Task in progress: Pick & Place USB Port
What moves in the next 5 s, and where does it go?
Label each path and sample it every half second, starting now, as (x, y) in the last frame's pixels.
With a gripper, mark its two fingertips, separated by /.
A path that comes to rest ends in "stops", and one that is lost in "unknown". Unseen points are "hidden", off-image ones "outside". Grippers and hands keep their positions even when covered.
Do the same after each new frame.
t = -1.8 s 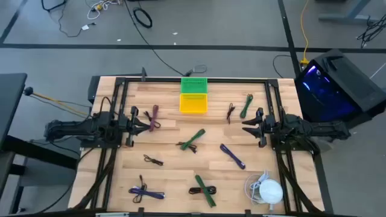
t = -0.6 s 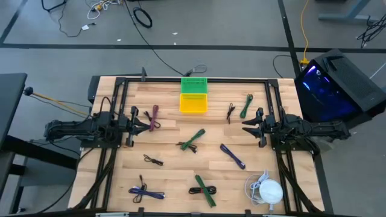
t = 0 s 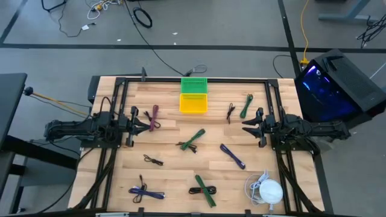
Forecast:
green bundled cable: (246, 106) (246, 106) (246, 106) (246, 106) (246, 106) (247, 106) (245, 105) (234, 94) (215, 84) (195, 81) (193, 82)
robot's left gripper: (151, 126)/(151, 128) (150, 123)/(150, 124) (150, 118)/(150, 119) stops
robot's right gripper: (242, 128)/(242, 123) (253, 107)/(254, 102) (246, 99)/(249, 96) (246, 106)/(250, 104) (243, 107)/(251, 105) (242, 109)/(250, 107) (245, 108)/(246, 108) (236, 98)/(236, 98) (215, 85)/(215, 85) (196, 83)/(196, 83) (196, 84)/(197, 84)

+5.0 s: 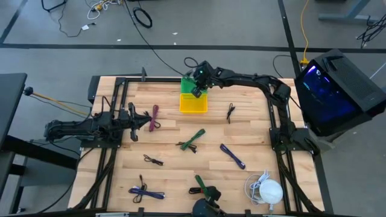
green bundled cable: (193, 82) (194, 83) (195, 83) (195, 83) (194, 83) (194, 83) (194, 84) (194, 86) (194, 88) stops
green plastic basket: (194, 86) (194, 86) (194, 86) (194, 86) (194, 86) (194, 86) (194, 86) (194, 89) (193, 92) stops
yellow plastic basket: (194, 103) (194, 103) (194, 103) (194, 103) (194, 103) (194, 103) (193, 104) (191, 110) (188, 115) (186, 119) (185, 120)
robot's right gripper: (196, 84)/(197, 84) (196, 83)/(196, 82) (193, 80)/(198, 76) (197, 82)/(201, 78) (196, 85)/(199, 81) (196, 86)/(197, 85) (196, 86)/(196, 86) (191, 88)/(194, 85) (190, 102)/(193, 98) (192, 101)/(194, 97) (195, 118)/(197, 113)

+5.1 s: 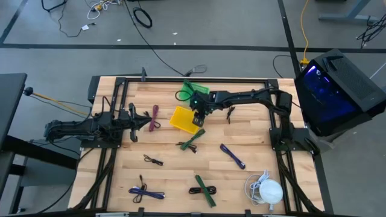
yellow plastic basket: (185, 120) (190, 114) (192, 111) (190, 113) (190, 113) (194, 109) stops
robot's right gripper: (196, 116)/(198, 111) (198, 105)/(200, 101) (198, 105)/(201, 100) (199, 104)/(202, 99) (197, 110)/(200, 105) (201, 106)/(205, 102) (200, 105)/(203, 100) (208, 102)/(211, 97) (230, 116)/(235, 112) (225, 116)/(233, 113) (230, 118)/(232, 116)

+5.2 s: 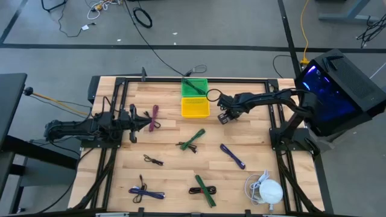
black USB cable: (231, 113) (224, 96) (203, 102) (197, 106) (196, 107) (196, 109) stops
robot's right gripper: (233, 116)/(234, 116) (221, 99)/(222, 99) (202, 106)/(202, 105) (198, 108)/(198, 108) (196, 107)/(196, 107) (195, 107)/(197, 103) (196, 124)/(197, 119) (215, 146)/(217, 142) (225, 154)/(228, 148) (231, 157)/(235, 151) (232, 159)/(236, 154)

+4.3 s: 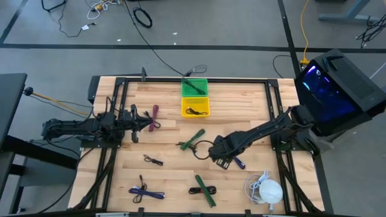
navy bundled cable: (232, 156) (232, 151) (232, 146) (230, 133) (214, 104) (198, 86) (195, 80) (194, 81) (194, 84) stops
robot's right gripper: (227, 155)/(231, 149) (231, 159)/(235, 154) (234, 154)/(234, 153) (230, 133)/(230, 133) (213, 100)/(213, 100) (198, 86)/(198, 86) (196, 80)/(196, 80) (194, 82)/(194, 82) (194, 83)/(196, 80) (192, 84)/(194, 79) (190, 114)/(191, 108)

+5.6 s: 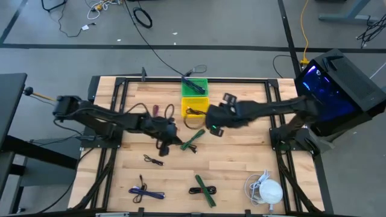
green bundled cable: (192, 139) (192, 139) (192, 139) (192, 137) (198, 137) (195, 115) (190, 89) (191, 85) stops
robot's left gripper: (182, 142)/(182, 143) (187, 138)/(187, 142) (191, 138)/(192, 145) (191, 136)/(192, 140) (198, 138)/(198, 139) (188, 103)/(188, 104) (187, 87)/(187, 88) (187, 84)/(186, 85) (189, 85)/(189, 85) stops
robot's right gripper: (215, 114)/(217, 110) (221, 130)/(223, 126) (221, 132)/(223, 127) (221, 135)/(223, 130) (221, 134)/(223, 130) (220, 135)/(222, 131) (219, 137)/(220, 132) (217, 138)/(218, 133) stops

